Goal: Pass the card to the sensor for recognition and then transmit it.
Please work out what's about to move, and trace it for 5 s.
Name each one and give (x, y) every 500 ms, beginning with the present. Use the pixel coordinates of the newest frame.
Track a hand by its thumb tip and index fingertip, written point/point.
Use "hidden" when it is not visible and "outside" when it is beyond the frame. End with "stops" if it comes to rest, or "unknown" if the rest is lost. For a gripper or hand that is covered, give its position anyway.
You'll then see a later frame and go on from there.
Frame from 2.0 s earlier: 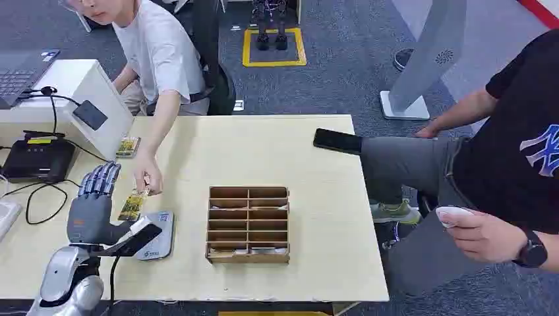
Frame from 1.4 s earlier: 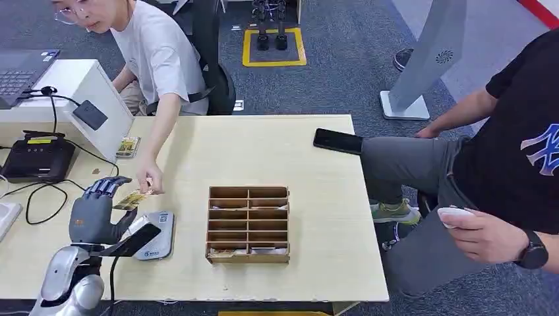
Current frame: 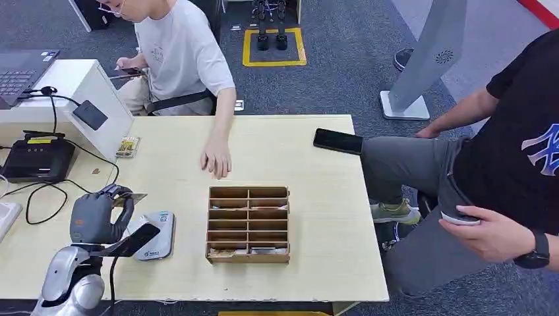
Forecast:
yellow printed card: (130, 198) (152, 215) (151, 215) (147, 220) (147, 229) (148, 233) (147, 234) (124, 201) (96, 160) (92, 153) (96, 155)
dark smartphone: (127, 73) (132, 56) (128, 49) (126, 49) (126, 49) (120, 53) (115, 53) (117, 57) (121, 61) (113, 61) (110, 58)
white handheld controller: (460, 216) (457, 217) (447, 225) (440, 235) (436, 241) (437, 236) (459, 217) (444, 204) (419, 195) (410, 196) (415, 193)
robot hand: (129, 199)/(130, 192) (146, 216)/(149, 206) (145, 216)/(149, 206) (140, 221)/(143, 209) (140, 227)/(142, 215) (139, 230)/(142, 218) (138, 231)/(141, 219) (118, 199)/(113, 189) (94, 159)/(79, 151) (92, 153)/(77, 144) (99, 156)/(87, 148)
left hand of person in white: (119, 66)/(124, 76) (134, 44)/(128, 55) (132, 38)/(125, 51) (130, 37)/(124, 51) (129, 38)/(124, 52) (123, 42)/(118, 54) (119, 43)/(114, 55) (118, 45)/(113, 58) (118, 48)/(114, 61) (116, 48)/(110, 61) (115, 45)/(109, 57)
right hand of person in white: (203, 168)/(211, 173) (205, 157)/(211, 167) (204, 158)/(209, 166) (199, 158)/(205, 165) (201, 159)/(206, 166) (201, 159)/(205, 167) (202, 161)/(207, 168) (196, 157)/(197, 162) (188, 151)/(183, 154) (136, 143)/(137, 150) (115, 152)/(113, 157)
right hand of person in black: (457, 208)/(439, 222) (454, 209)/(436, 223) (442, 217)/(428, 232) (434, 227)/(422, 242) (431, 234)/(420, 248) (433, 229)/(420, 243) (458, 205)/(435, 220) (446, 193)/(422, 206) (423, 185)/(400, 196) (413, 186)/(391, 197) (420, 183)/(395, 193)

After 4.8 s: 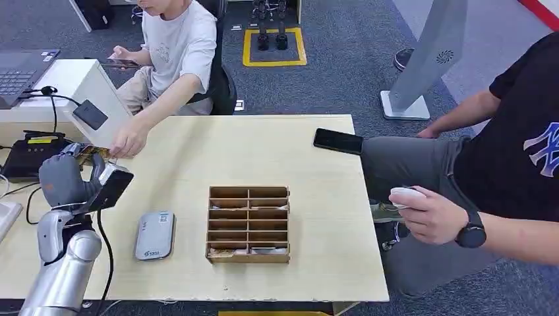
yellow printed card: (94, 155) (98, 156) (112, 151) (126, 146) stops
dark smartphone: (112, 63) (108, 51) (110, 49) (112, 48) (115, 45) (117, 42) (119, 41) (120, 38) (121, 37) (122, 44) (121, 48)
white handheld controller: (409, 197) (425, 188) (466, 164) (506, 141) (518, 129) (502, 132) (485, 140) (480, 143) (476, 145) (474, 142) (473, 141)
robot hand: (97, 155)/(84, 146) (101, 158)/(92, 150) (109, 165)/(97, 139) (116, 173)/(102, 127) (152, 189)/(141, 135) (194, 208)/(189, 149) (207, 215)/(209, 161) (210, 221)/(216, 170) (212, 227)/(222, 178) (212, 230)/(222, 180) (216, 230)/(228, 179)
left hand of person in white: (115, 49)/(109, 61) (115, 39)/(108, 51) (116, 38)/(110, 51) (118, 38)/(112, 51) (121, 35)/(114, 47) (124, 31)/(116, 43) (125, 29)/(115, 40) (127, 27)/(113, 38) (127, 27)/(112, 38) (121, 36)/(117, 46) (119, 39)/(119, 49)
right hand of person in white: (114, 151)/(113, 156) (116, 153)/(114, 159) (123, 145)/(120, 153) (129, 137)/(126, 147) (128, 136)/(125, 147) (127, 139)/(124, 151) (129, 141)/(126, 155) (125, 142)/(123, 154) (122, 142)/(120, 153) stops
right hand of person in black: (412, 187)/(390, 197) (431, 178)/(404, 188) (477, 159)/(444, 162) (523, 140)/(484, 136) (534, 128)/(497, 125) (515, 128)/(484, 129) (496, 135)/(467, 138) (490, 139)/(463, 142) (485, 140)/(459, 144) (483, 136)/(458, 139) (482, 135)/(456, 138)

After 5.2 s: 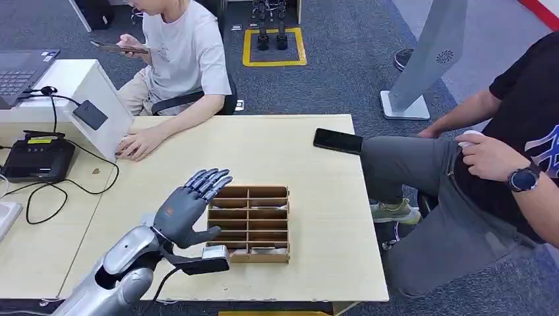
dark smartphone: (120, 48) (116, 44) (117, 42) (117, 41) (118, 42) (119, 43) (119, 44) (121, 38) stops
white handheld controller: (473, 141) (462, 144) (459, 145) (457, 146) (453, 146) (450, 147) (447, 148) (446, 148) (446, 150) (446, 153) (452, 150)
robot hand: (219, 230)/(231, 178) (221, 230)/(233, 180) (221, 231)/(234, 180) (222, 231)/(235, 181) (226, 230)/(238, 179) (231, 229)/(240, 177) (232, 229)/(241, 176) (231, 229)/(240, 176) (229, 230)/(238, 179) (228, 226)/(236, 184) (225, 212)/(231, 205)
left hand of person in white: (121, 38)/(119, 49) (116, 34)/(114, 45) (120, 34)/(111, 44) (123, 35)/(107, 43) (122, 35)/(111, 44) (120, 36)/(115, 46) (121, 34)/(116, 46) (123, 29)/(118, 40) (125, 24)/(120, 37) (124, 23)/(119, 36) (123, 28)/(120, 40)
right hand of person in white: (120, 143)/(116, 154) (144, 140)/(143, 149) (140, 140)/(140, 149) (135, 141)/(136, 149) (135, 141)/(136, 150) (134, 142)/(135, 151) (133, 142)/(134, 153) (136, 143)/(133, 158) stops
right hand of person in black: (481, 135)/(456, 138) (472, 140)/(447, 143) (469, 141)/(445, 144) (466, 142)/(442, 145) (463, 143)/(438, 145) (459, 143)/(435, 146) (457, 144)/(432, 147) (456, 145)/(431, 148) (457, 147)/(434, 150) (457, 149)/(435, 154) (463, 147)/(440, 151)

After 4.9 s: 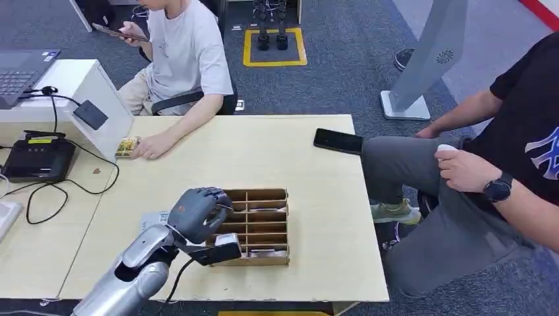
tan printed card: (225, 212) (223, 215) (219, 211) (173, 169) (116, 118) (111, 121) (107, 125) (115, 132) (122, 146) (125, 153) (125, 157)
dark smartphone: (121, 33) (119, 48) (120, 59) (124, 71) (128, 83) (134, 87) (140, 92) (140, 92) (145, 90) (146, 88) hidden
white handheld controller: (447, 154) (471, 137) hidden hidden (461, 151) (465, 154) (469, 156) (513, 199) hidden hidden hidden
robot hand: (224, 212)/(231, 205) (225, 212)/(231, 205) (222, 208)/(228, 203) (171, 165)/(177, 159) (107, 112)/(115, 105) (106, 117)/(112, 110) (105, 123)/(108, 116) (108, 144)/(103, 102) (97, 166)/(74, 105) (58, 178)/(4, 157) outside
left hand of person in white: (125, 24)/(120, 37) (118, 44)/(120, 52) (121, 49)/(120, 60) (122, 61)/(122, 72) (123, 75)/(125, 86) (128, 80)/(126, 86) (133, 86)/(127, 87) (132, 86)/(125, 87) (136, 85)/(129, 86) (142, 90)/(135, 97) (149, 113)/(143, 116)
right hand of person in white: (138, 143)/(132, 157) (138, 143)/(131, 159) (137, 143)/(130, 157) (140, 131)/(138, 148) (144, 116)/(148, 137) (131, 122)/(135, 136) (119, 127)/(121, 134) (125, 131)/(123, 138) (123, 143)/(123, 149) (124, 148)/(119, 158) (125, 152)/(117, 162)
right hand of person in black: (458, 150)/(436, 155) (482, 135)/(455, 138) (545, 113)/(539, 125) (523, 125)/(506, 136) (479, 147)/(443, 154) (482, 149)/(445, 155) (486, 151)/(447, 155) (509, 186)/(499, 201) outside outside outside

